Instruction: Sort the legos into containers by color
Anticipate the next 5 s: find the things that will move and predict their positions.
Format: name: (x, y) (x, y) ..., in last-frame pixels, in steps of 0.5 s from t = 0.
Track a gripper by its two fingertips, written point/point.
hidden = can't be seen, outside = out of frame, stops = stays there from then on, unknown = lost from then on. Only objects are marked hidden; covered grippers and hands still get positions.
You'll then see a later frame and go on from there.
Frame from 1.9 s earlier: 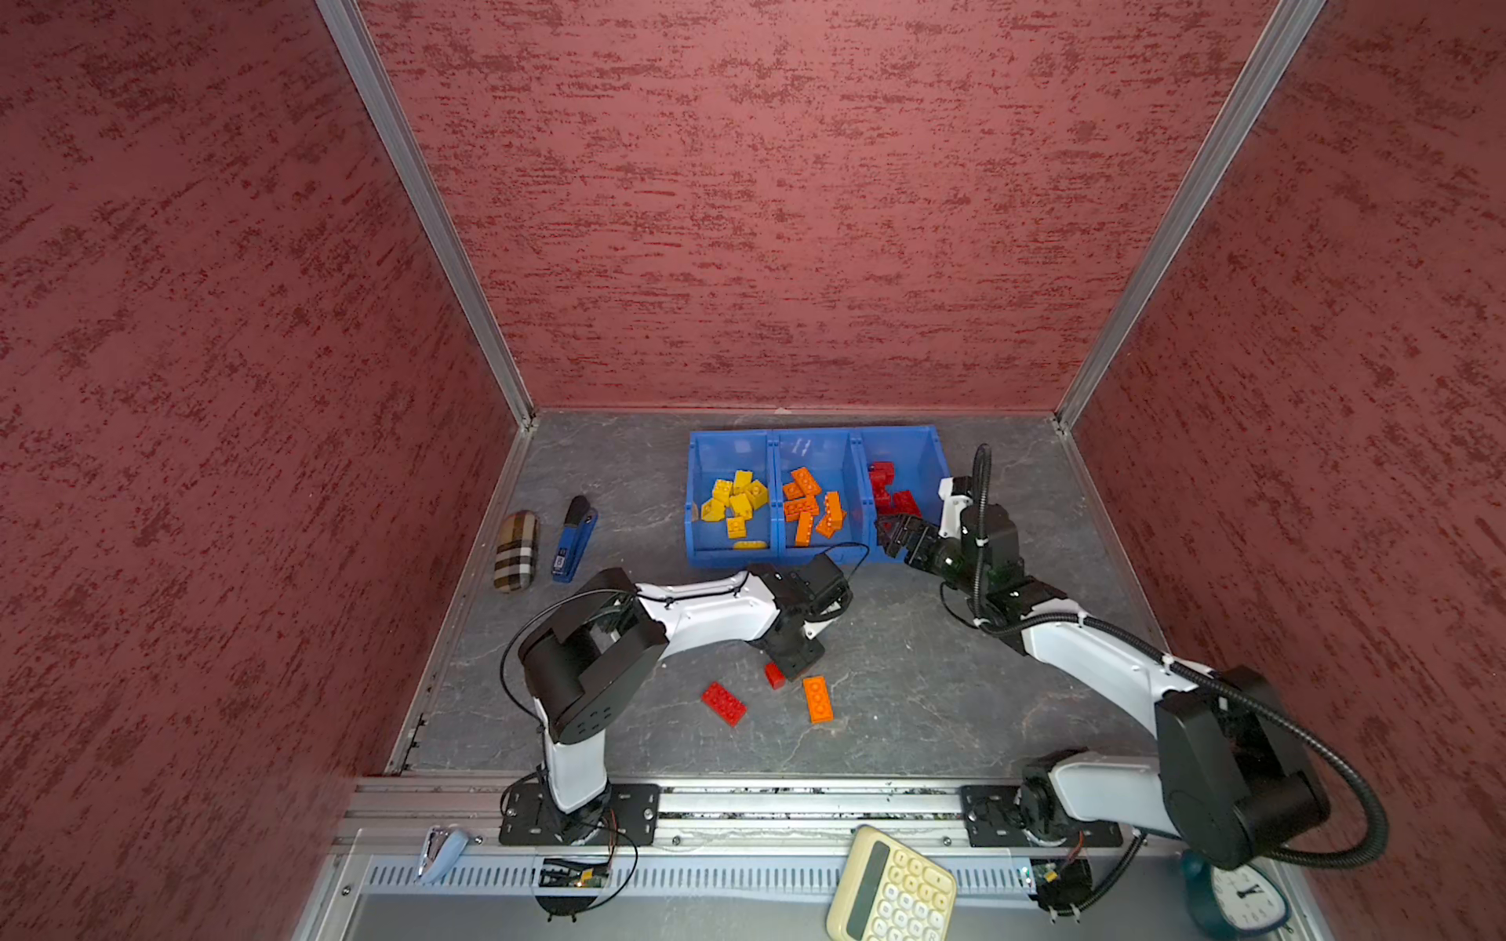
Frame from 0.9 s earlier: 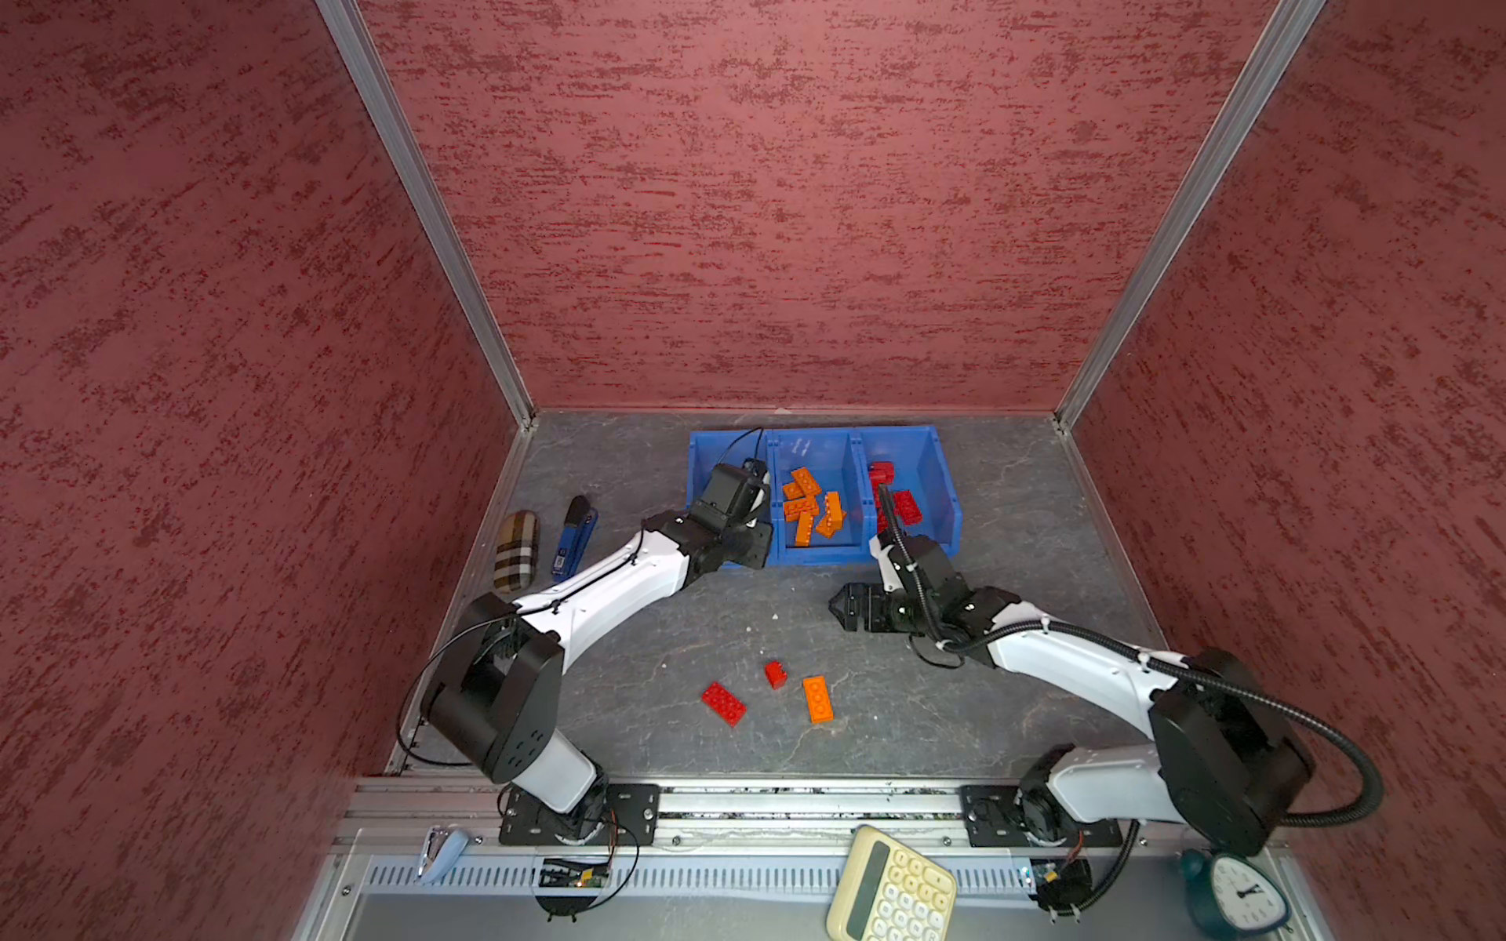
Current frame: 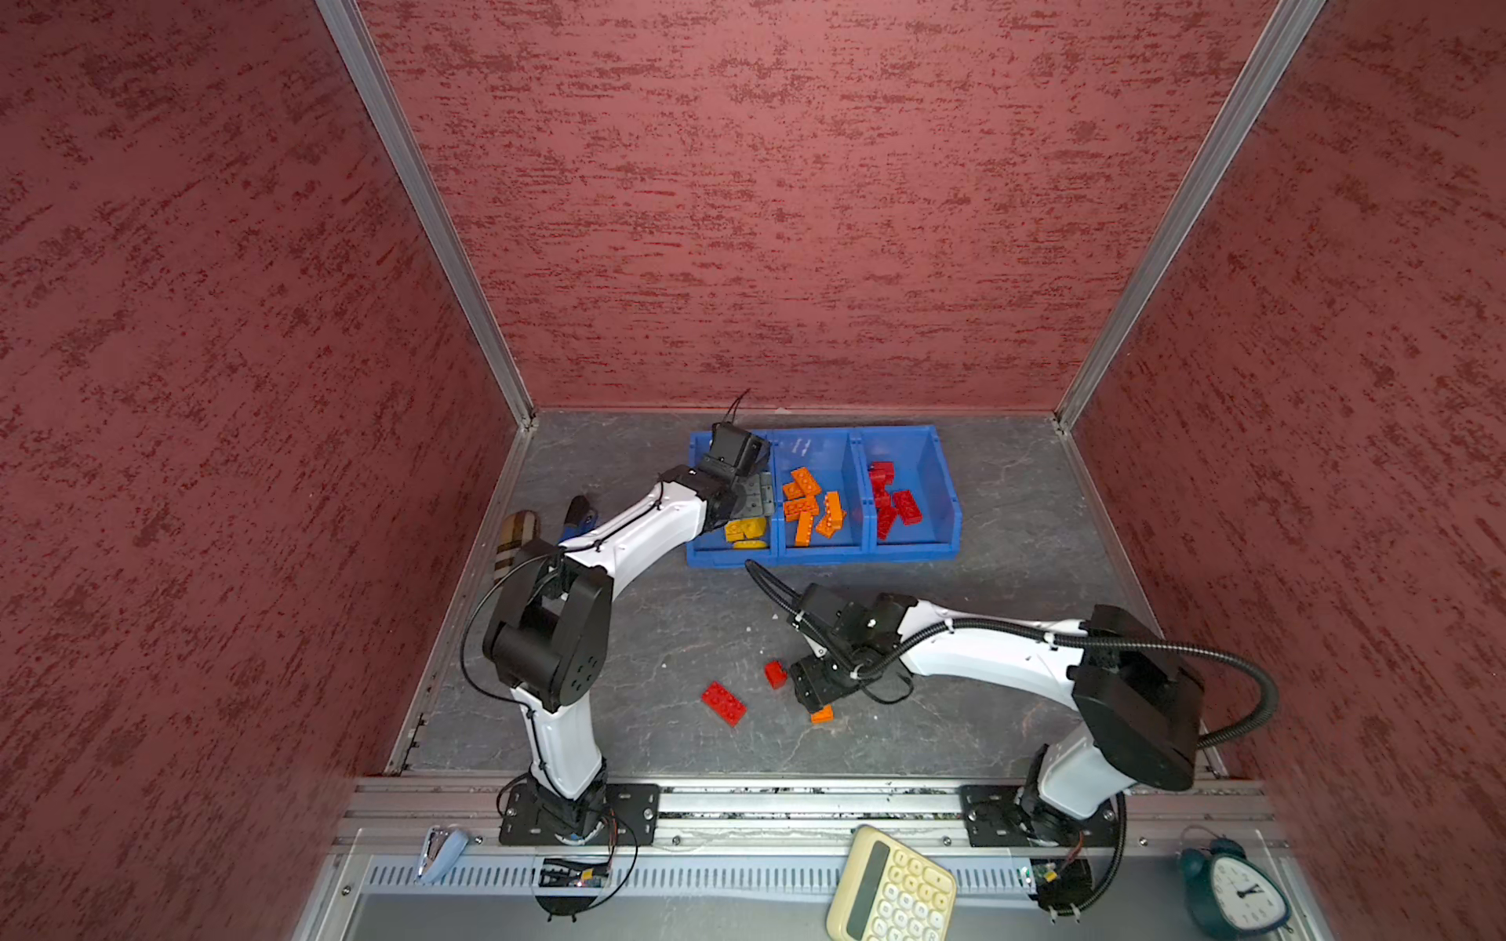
long orange lego brick: (819, 699) (819, 699) (821, 701) (821, 650) hidden (814, 510) stops
small red lego brick: (774, 675) (774, 675) (774, 675) (774, 675) (774, 675) (774, 675) (774, 675) (774, 675) (776, 672) (804, 631) (864, 546)
robot's left gripper: (715, 498)/(763, 494) (701, 505)/(756, 496) (697, 514)/(751, 504) (695, 508)/(750, 497) (682, 534)/(740, 523) (654, 559)/(711, 541) (645, 564)/(702, 542) (636, 573)/(693, 551) (634, 579)/(691, 557) (651, 640)/(711, 622) (683, 697)/(741, 682)
robot's right gripper: (800, 698)/(838, 678) (803, 704)/(832, 685) (808, 709)/(831, 692) (815, 677)/(829, 667) (809, 500)/(826, 497) (803, 552)/(835, 535) (788, 675)/(788, 630) (782, 691)/(769, 651) (774, 686)/(766, 664) (777, 654)/(776, 633) (860, 546)/(873, 533)

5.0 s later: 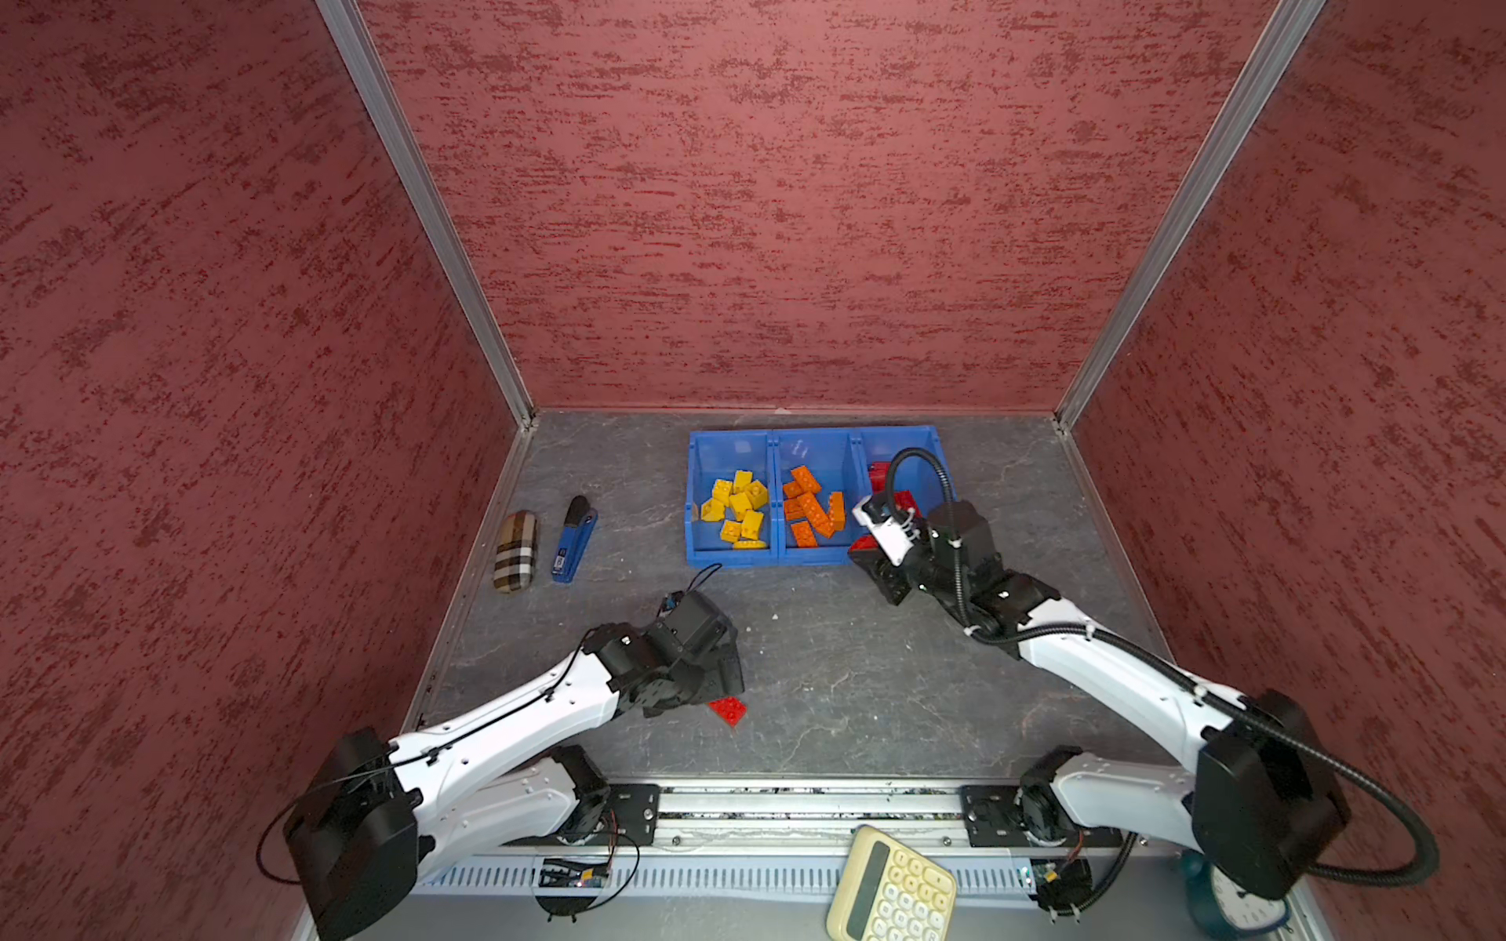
small red lego brick: (864, 546) hidden (915, 539) hidden hidden (915, 539) stops
long red lego brick: (722, 701) (734, 699) (746, 694) (751, 692) (751, 692) (751, 694) (752, 700) (752, 703) (751, 703) (751, 695) (810, 624)
robot's left gripper: (680, 693)/(739, 678) (717, 709)/(773, 699) (768, 663)/(822, 665) (775, 654)/(828, 661) (703, 615)/(757, 601) (632, 627)/(685, 596) (628, 641)/(680, 608) (632, 643)/(683, 610) (633, 643)/(683, 609) (643, 641)/(696, 612) (701, 607)/(758, 595)
robot's right gripper: (852, 552)/(864, 539) (906, 494)/(924, 492) (889, 475)/(939, 475) (909, 493)/(963, 496) (808, 591)/(835, 545) (745, 676)/(738, 617) (738, 699)/(718, 648) (741, 700)/(723, 646) (763, 725)/(742, 675) (759, 702)/(751, 680) (813, 637)/(816, 619)

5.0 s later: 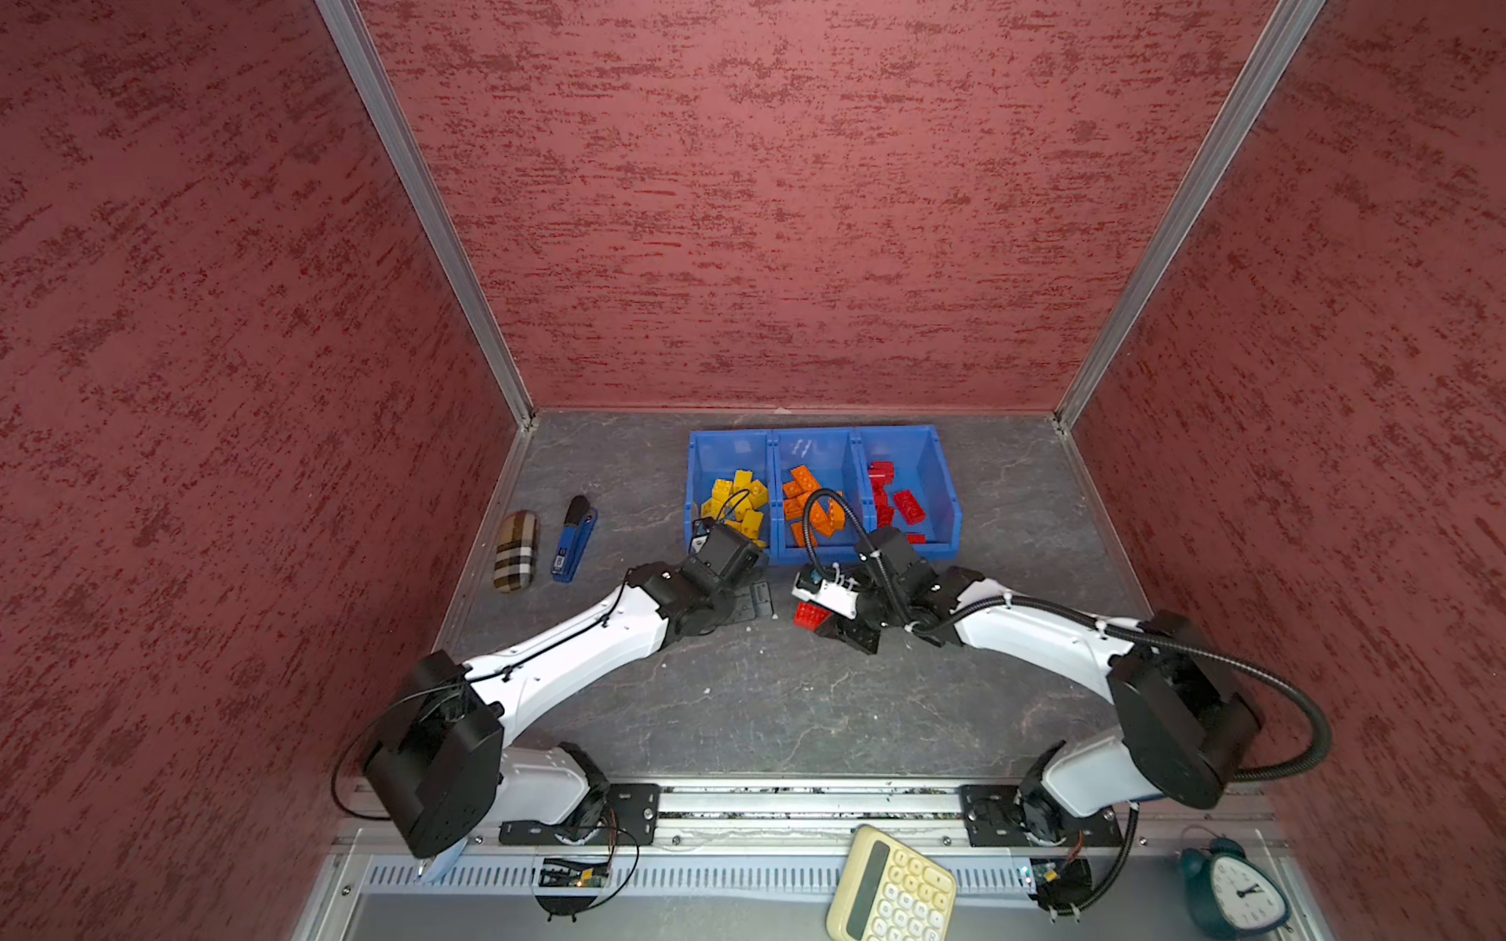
long red lego brick: (814, 619) (887, 529) (899, 466) hidden hidden hidden (904, 478) stops
robot's left gripper: (706, 605)/(763, 594) (773, 577)/(827, 582) (778, 568)/(830, 575) (766, 570)/(819, 576) (754, 572)/(807, 575) (681, 546)/(737, 535) (561, 539)/(620, 511) (543, 563)/(601, 541) (575, 535)/(630, 525) stops
robot's right gripper: (817, 633)/(821, 615) (879, 539)/(893, 532) (894, 468)/(910, 467) (901, 466)/(918, 464) (891, 468)/(917, 463) (900, 472)/(956, 467) (984, 517)/(1046, 532) (1013, 533)/(1072, 554) (1000, 518)/(1058, 534) (987, 521)/(1043, 530) (980, 523)/(1034, 528)

